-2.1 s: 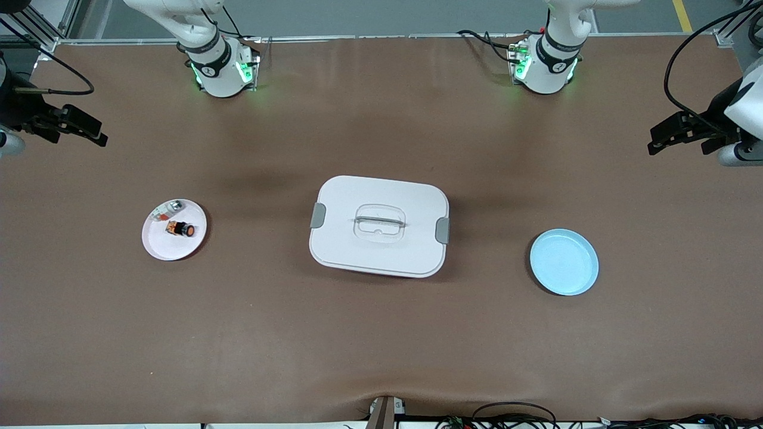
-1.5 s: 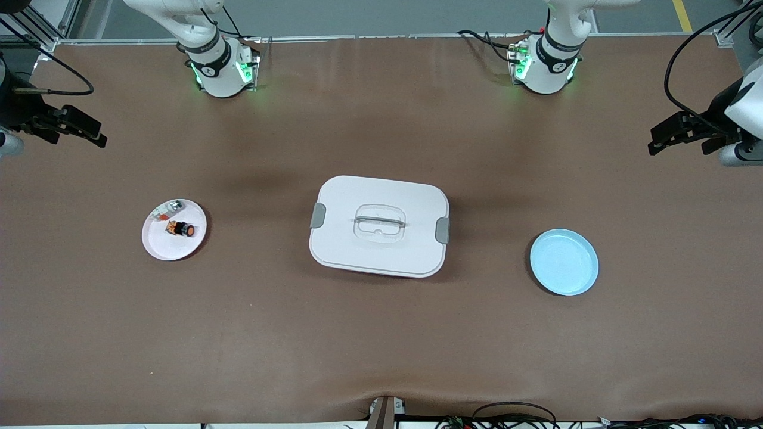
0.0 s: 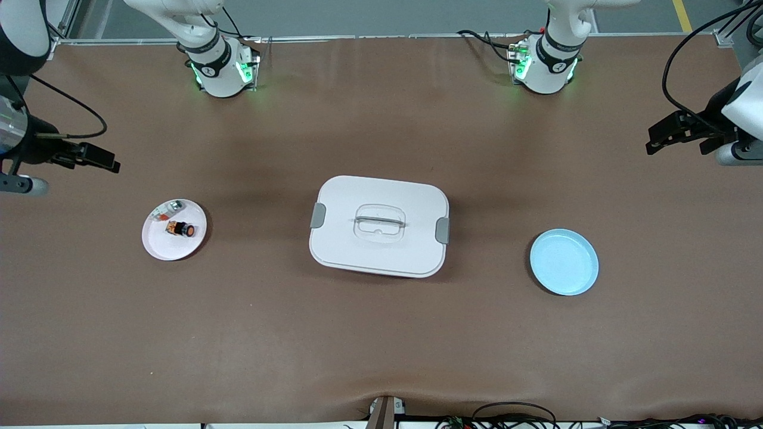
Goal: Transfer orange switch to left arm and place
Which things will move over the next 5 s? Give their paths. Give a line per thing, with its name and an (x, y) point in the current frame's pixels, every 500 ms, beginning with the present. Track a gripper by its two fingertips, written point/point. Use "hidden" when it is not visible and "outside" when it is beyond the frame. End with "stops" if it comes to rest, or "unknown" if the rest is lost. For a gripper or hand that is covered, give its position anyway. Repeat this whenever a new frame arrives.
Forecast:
robot's right gripper: (76, 165)/(117, 169) (86, 174)/(126, 177) (83, 182)/(123, 174) (92, 202)/(123, 177) (116, 229)/(138, 197) (136, 243)/(151, 210) (144, 242)/(158, 211) (156, 247)/(167, 217) (160, 248)/(169, 219) (165, 246)/(175, 218) (170, 245)/(180, 217)

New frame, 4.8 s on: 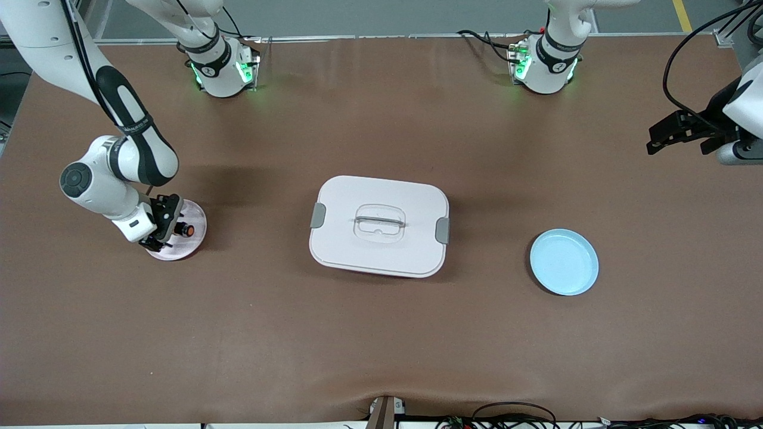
orange and black switch: (180, 229) (180, 229) (180, 229) (180, 230) (178, 226) (191, 211) (208, 194) (231, 178) (280, 167) (314, 162) (332, 164)
robot's left gripper: (650, 151)/(699, 150) (650, 151)/(699, 150) (650, 151)/(699, 150) (650, 151)/(700, 150) (650, 151)/(699, 151) (642, 148)/(690, 150) (608, 133)/(643, 144) (541, 135)/(567, 153) (535, 143)/(559, 153) (541, 168)/(560, 147) (501, 193)/(521, 161)
robot's right gripper: (167, 245)/(178, 217) (172, 244)/(182, 216) (173, 244)/(183, 217) (177, 238)/(181, 226) (177, 233)/(181, 220) (180, 219)/(186, 207) (187, 202)/(197, 192) (224, 178)/(235, 175) (274, 164)/(286, 168) (314, 160)/(326, 167) (331, 161)/(343, 169)

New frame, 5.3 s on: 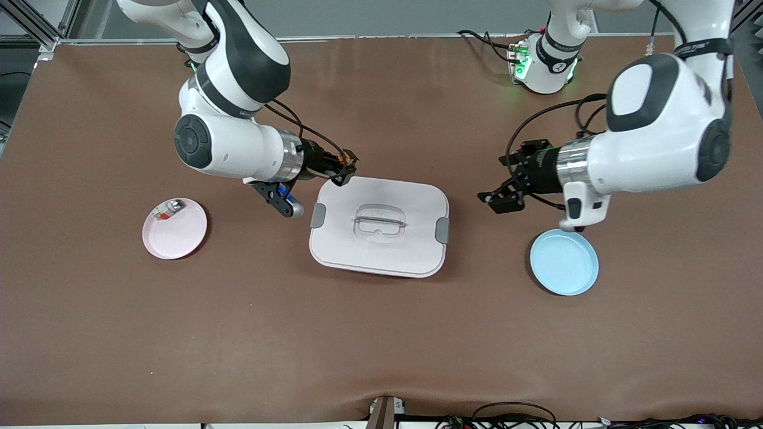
orange and black switch: (345, 166) (351, 168) (358, 170) (369, 171) (378, 173) (393, 178) (403, 183) (406, 188) (409, 192) (408, 196) (407, 201)
robot's left gripper: (482, 196)/(501, 162) (448, 201)/(467, 167) (457, 219)/(482, 192) (452, 202)/(488, 203) (438, 196)/(473, 219) (424, 204)/(449, 240) (426, 199)/(440, 241) (440, 166)/(442, 213) (418, 177)/(420, 220) (424, 185)/(426, 227) (424, 189)/(426, 231)
robot's right gripper: (340, 162)/(352, 171) (346, 163)/(358, 172) (352, 166)/(364, 175) (365, 167)/(376, 176) (374, 169)/(385, 178) (386, 175)/(398, 183) (400, 184)/(414, 187) (395, 193)/(410, 192) (409, 192)/(423, 192) (407, 196)/(420, 197) (407, 204)/(420, 203)

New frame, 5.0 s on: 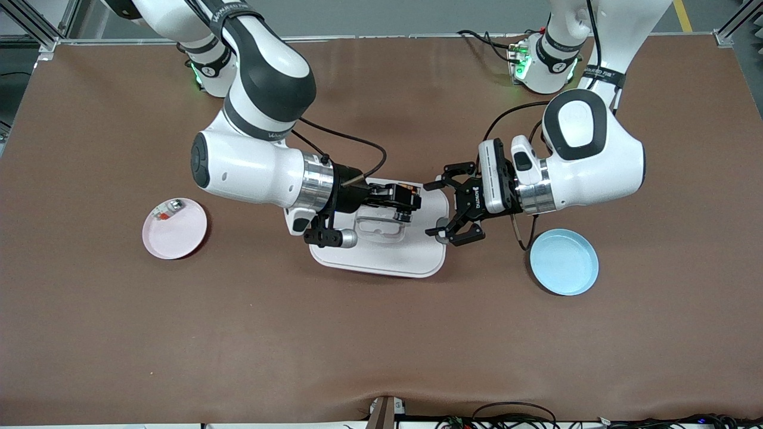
orange and black switch: (407, 201) (407, 204) (414, 203) (416, 201) (416, 203) (414, 208) (414, 214) (418, 220) (420, 220) (419, 218) (415, 218)
robot's left gripper: (424, 189)/(426, 231) (426, 191)/(430, 234) (423, 193)/(426, 236) (414, 189)/(415, 231) (413, 189)/(416, 233) (410, 189)/(415, 233) (409, 194)/(415, 237) (414, 193)/(419, 237) (416, 193)/(420, 238) (415, 192)/(418, 236) (412, 187)/(415, 233)
robot's right gripper: (406, 204)/(420, 203) (405, 208)/(419, 205) (413, 205)/(427, 202) (414, 205)/(428, 201) (414, 206)/(428, 203) (412, 210)/(426, 207) (411, 214)/(425, 212) (419, 221)/(433, 220) (421, 221)/(434, 220) (420, 219)/(433, 218) (415, 215)/(429, 214)

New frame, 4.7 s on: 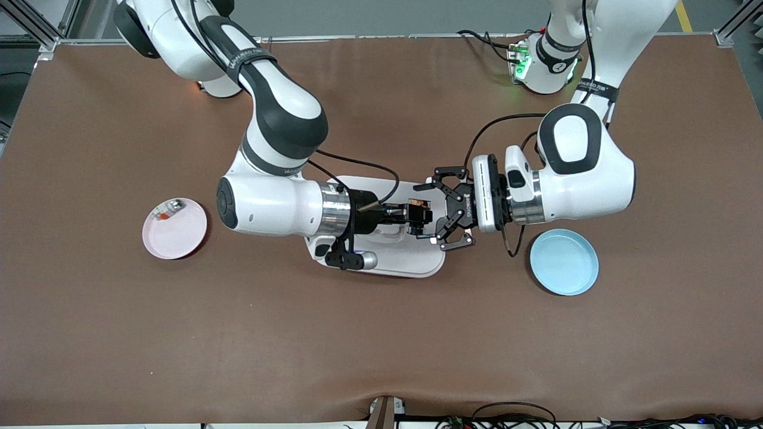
orange and black switch: (417, 217) (413, 218) (408, 223) (416, 222) (415, 210) (415, 210) (420, 211) (427, 209) (432, 207) stops
robot's left gripper: (414, 190)/(417, 234) (416, 189)/(419, 234) (430, 190)/(435, 236) (420, 185)/(423, 231) (426, 190)/(431, 236) (424, 188)/(429, 234) (420, 185)/(424, 232) (420, 185)/(424, 232) (419, 187)/(423, 231) stops
robot's right gripper: (418, 217)/(431, 216) (415, 217)/(428, 214) (409, 224)/(422, 221) (417, 224)/(430, 221) (414, 210)/(428, 207) (415, 209)/(428, 207) (422, 213)/(435, 210) (427, 209)/(441, 206) (433, 209)/(447, 206) stops

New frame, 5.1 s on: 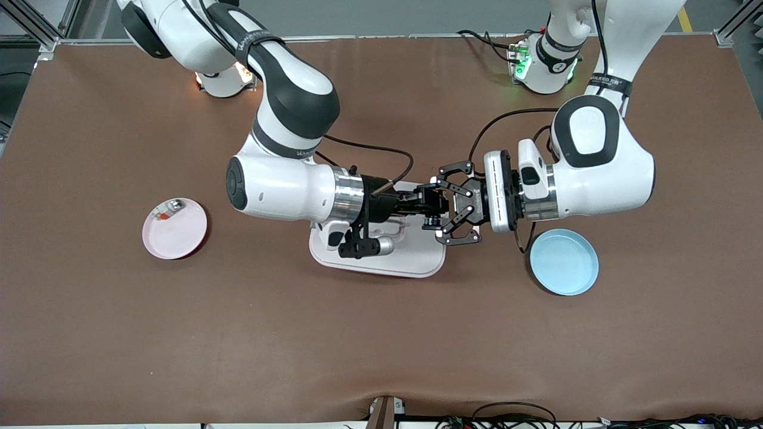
orange and black switch: (434, 207) (436, 210) (442, 213) (465, 213) (489, 203) hidden hidden hidden hidden (597, 184) (607, 205)
robot's left gripper: (418, 190)/(421, 226) (419, 191)/(422, 227) (429, 196)/(431, 230) (451, 199)/(452, 231) (480, 188)/(480, 220) (513, 181)/(515, 213) (541, 174)/(549, 207) (558, 176)/(571, 204) (574, 175)/(593, 200) (594, 189)/(619, 208) (597, 220)/(626, 231)
robot's right gripper: (434, 209)/(447, 206) (418, 214)/(449, 209) (403, 216)/(434, 214) (339, 213)/(371, 210) (260, 206)/(297, 195) (201, 201)/(244, 193) (156, 184)/(202, 180) (138, 174)/(185, 171) (132, 180)/(177, 179) (130, 173)/(174, 174) (118, 172)/(162, 173)

